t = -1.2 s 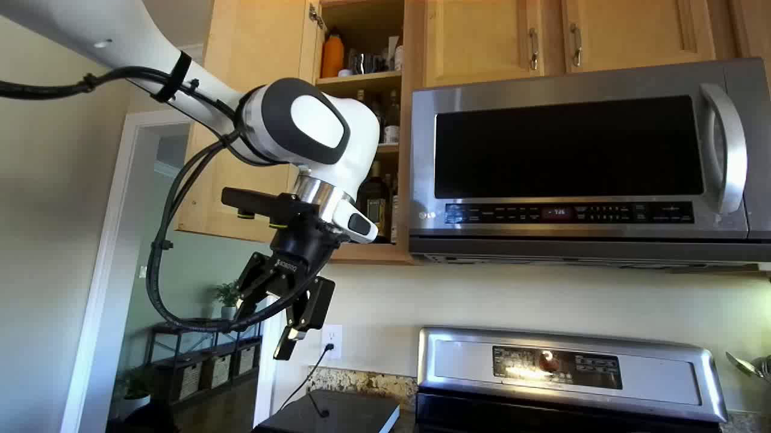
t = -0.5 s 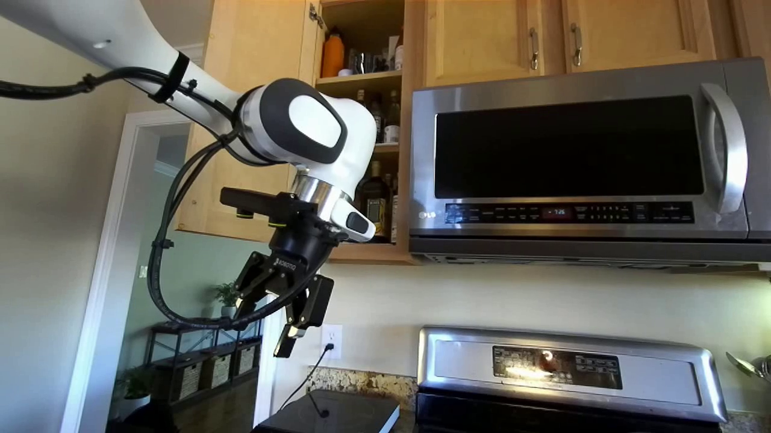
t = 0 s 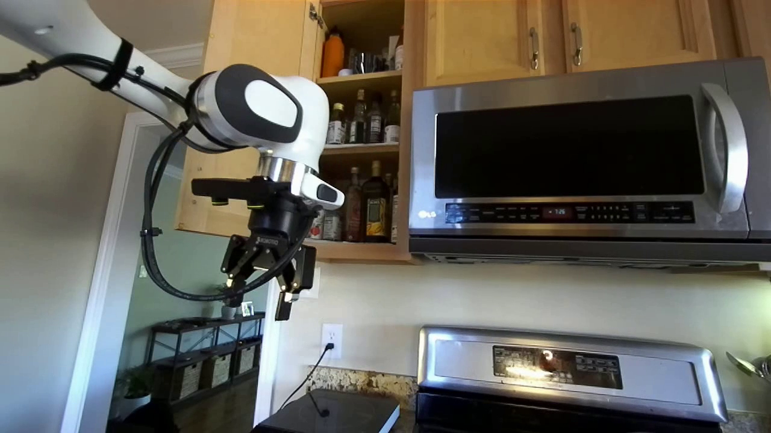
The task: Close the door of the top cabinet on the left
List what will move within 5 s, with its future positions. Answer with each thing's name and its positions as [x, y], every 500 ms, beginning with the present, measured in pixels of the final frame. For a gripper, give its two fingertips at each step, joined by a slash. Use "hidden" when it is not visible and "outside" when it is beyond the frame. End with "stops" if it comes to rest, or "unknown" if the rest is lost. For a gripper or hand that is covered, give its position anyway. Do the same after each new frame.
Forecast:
wooden cabinet door: [247, 113] [247, 113] [247, 113] [247, 113] [247, 113] [247, 113] [247, 113] [247, 113] [247, 113] [259, 112] [272, 111]
gripper: [282, 321]/[237, 309] [262, 281]/[215, 277] [239, 264]/[191, 261] [239, 265]/[191, 262] [230, 243]/[182, 243] [213, 224]/[167, 220] [202, 216]/[157, 212] [209, 214]/[166, 212] [223, 213]/[182, 213] [231, 214]/[190, 217] [275, 208]/[236, 217]

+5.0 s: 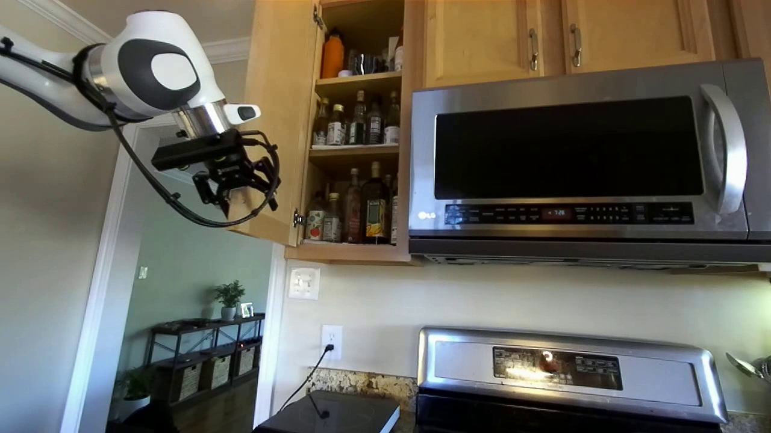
wooden cabinet door: [272, 111] [303, 110] [305, 109] [305, 109] [305, 109] [307, 110] [323, 111] [338, 114] [349, 117] stops
gripper: [275, 208]/[236, 217] [328, 206]/[290, 222] [290, 232]/[242, 246] [242, 225]/[217, 231] [251, 205]/[249, 205] [289, 199]/[288, 199] [318, 198]/[317, 198] [337, 213]/[336, 214] [350, 213]/[349, 213] [354, 216]/[351, 216] [321, 239]/[299, 239]

